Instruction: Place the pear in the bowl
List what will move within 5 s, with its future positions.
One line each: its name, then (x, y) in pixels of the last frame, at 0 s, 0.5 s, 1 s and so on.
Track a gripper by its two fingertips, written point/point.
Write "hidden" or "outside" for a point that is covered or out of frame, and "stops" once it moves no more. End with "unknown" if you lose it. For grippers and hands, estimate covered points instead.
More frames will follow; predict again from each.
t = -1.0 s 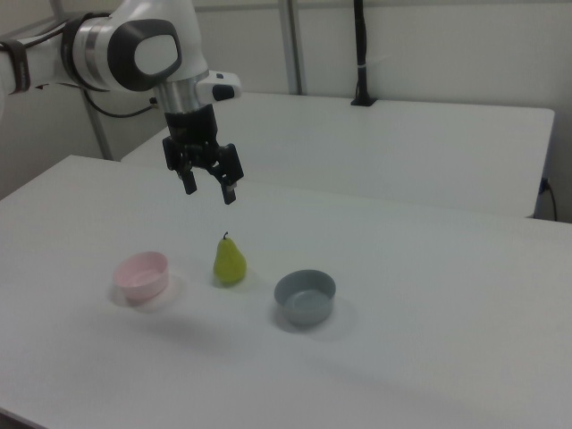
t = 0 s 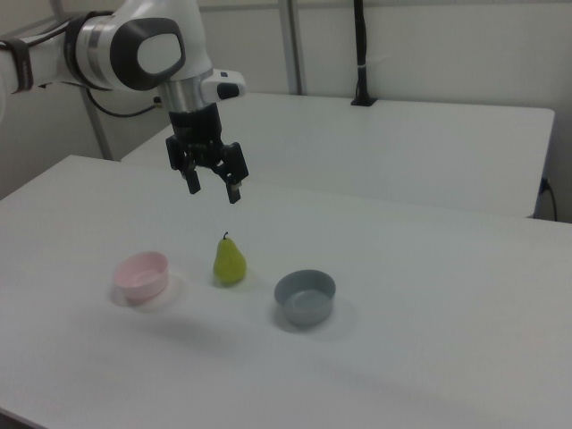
green pear: (230, 262) (230, 262) (230, 262) (230, 262) (225, 251) (214, 227) (204, 204) (186, 213) (165, 234) (144, 254) (140, 262)
gripper: (235, 201)/(199, 193) (238, 201)/(201, 197) (237, 229)/(200, 228) (241, 257)/(204, 259) (244, 266)/(210, 271) (247, 258)/(219, 263) (232, 207)/(203, 210) (167, 206)/(138, 209) (142, 228)/(113, 232) (149, 257)/(121, 261) (157, 265)/(124, 271)

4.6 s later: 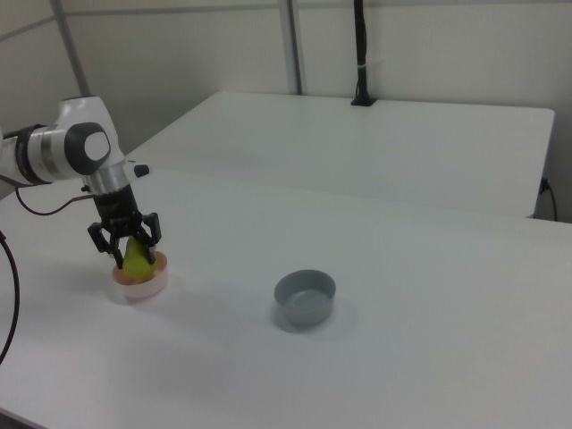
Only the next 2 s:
gripper: (151, 262)/(124, 267) (160, 261)/(122, 268) (161, 228)/(123, 231) (190, 195)/(154, 192) (229, 201)/(195, 193)

